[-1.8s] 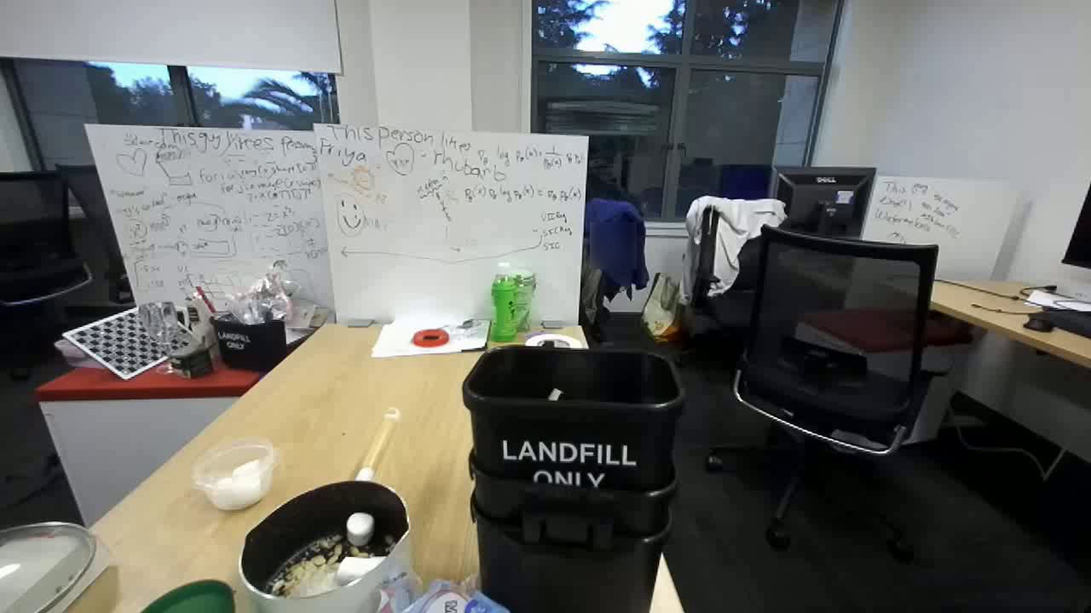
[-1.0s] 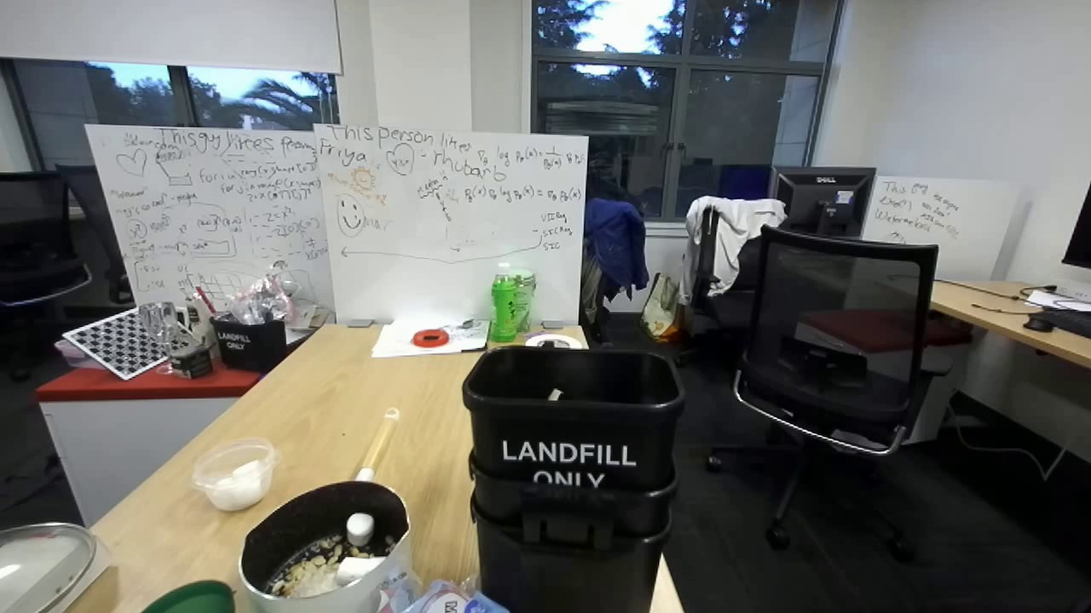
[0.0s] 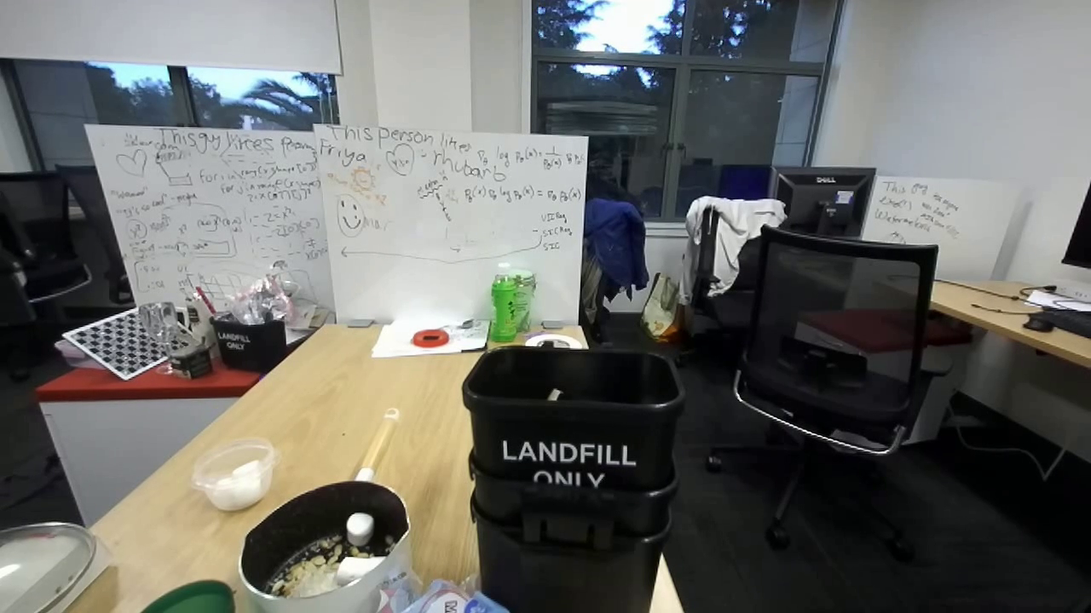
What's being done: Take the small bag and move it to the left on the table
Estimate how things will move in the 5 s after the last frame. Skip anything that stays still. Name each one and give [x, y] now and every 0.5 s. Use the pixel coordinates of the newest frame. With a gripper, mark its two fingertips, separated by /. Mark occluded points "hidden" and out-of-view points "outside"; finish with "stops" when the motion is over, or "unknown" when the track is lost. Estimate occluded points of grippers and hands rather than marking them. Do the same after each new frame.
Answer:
black robot gripper: outside outside [63, 450]/[0, 467] [60, 451]/[0, 469] [95, 516]/[0, 540] [123, 592]/[0, 611] [128, 608]/[0, 611] outside outside outside outside

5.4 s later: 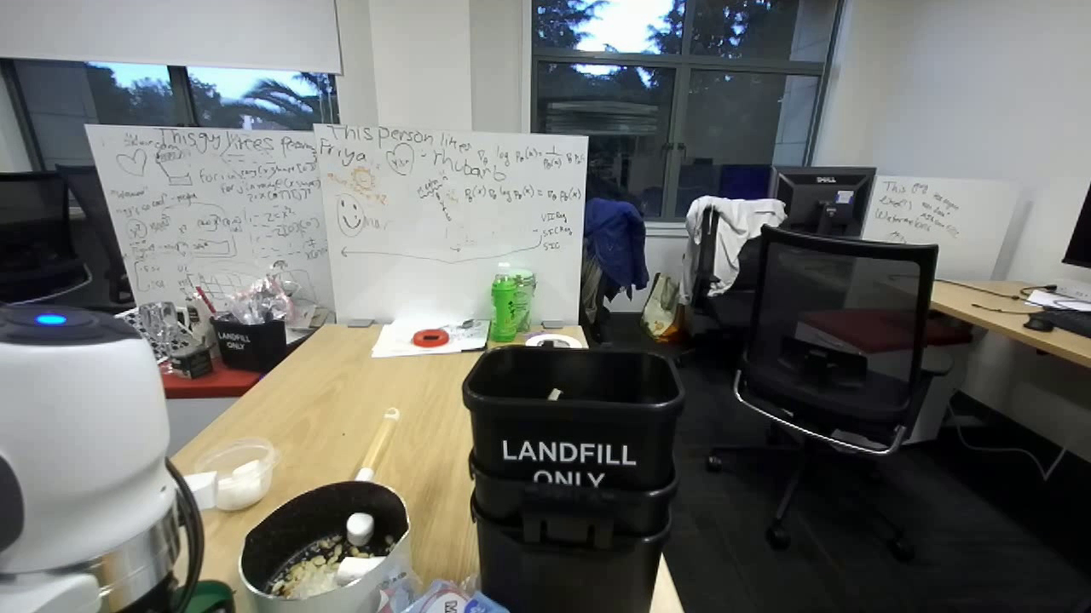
small clear snack bag: hidden hidden hidden hidden hidden hidden [153, 610] [79, 525] [71, 475] [126, 509] [161, 542]
black robot gripper: outside outside outside outside outside outside [136, 603]/[123, 611] [63, 497]/[49, 504] [52, 454]/[40, 461] [109, 501]/[99, 508] [150, 544]/[139, 551]

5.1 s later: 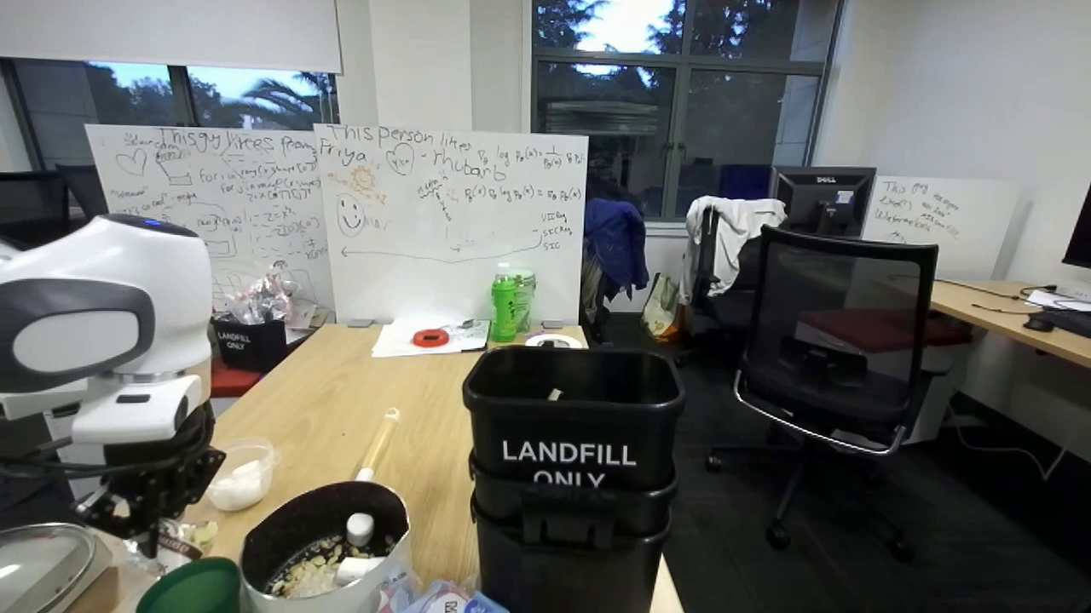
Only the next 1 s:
small clear snack bag: [165, 547] [178, 571] [181, 572]
black robot gripper: [155, 550]/[145, 557] [183, 549]/[145, 571] [169, 536]/[75, 586]

